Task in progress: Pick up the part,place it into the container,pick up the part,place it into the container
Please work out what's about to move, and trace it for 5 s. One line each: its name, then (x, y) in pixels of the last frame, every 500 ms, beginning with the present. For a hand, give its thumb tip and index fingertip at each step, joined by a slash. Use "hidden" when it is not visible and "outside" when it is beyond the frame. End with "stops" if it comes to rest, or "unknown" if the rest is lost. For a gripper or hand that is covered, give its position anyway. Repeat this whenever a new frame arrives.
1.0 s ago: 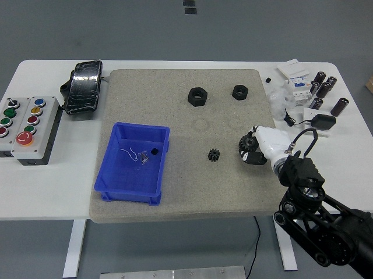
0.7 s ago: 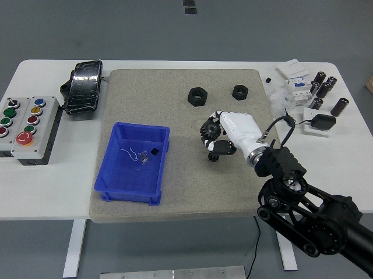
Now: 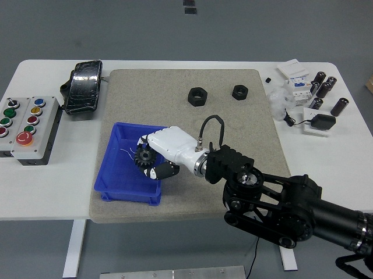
large black gear: (145, 157) (145, 157) (116, 177) (113, 182) stops
small black gear: hidden hidden (214, 155) (214, 155) (214, 156) (219, 161) (220, 170) (219, 170) (219, 170) (219, 169) (219, 166)
white five-fingered robot hand: (143, 170)/(139, 144) (146, 167)/(139, 143) (154, 149)/(154, 110) (205, 163)/(206, 137) (206, 159)/(206, 152) (213, 160)/(211, 156) (212, 155)/(210, 149) (214, 168)/(219, 133) (212, 183)/(215, 155) (219, 176)/(221, 158) (219, 173)/(220, 159)

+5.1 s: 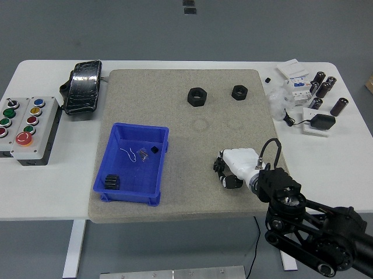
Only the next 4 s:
small black gear: (219, 166) (218, 164) (214, 160) (183, 139) (149, 149) (129, 148) (121, 148) stops
white five-fingered robot hand: (219, 172)/(220, 159) (218, 171)/(218, 158) (213, 166)/(213, 153) (182, 146)/(181, 133) (152, 158)/(147, 141) (150, 145)/(153, 112) (190, 117)/(199, 94) (248, 107)/(256, 94) (293, 91)/(297, 84)

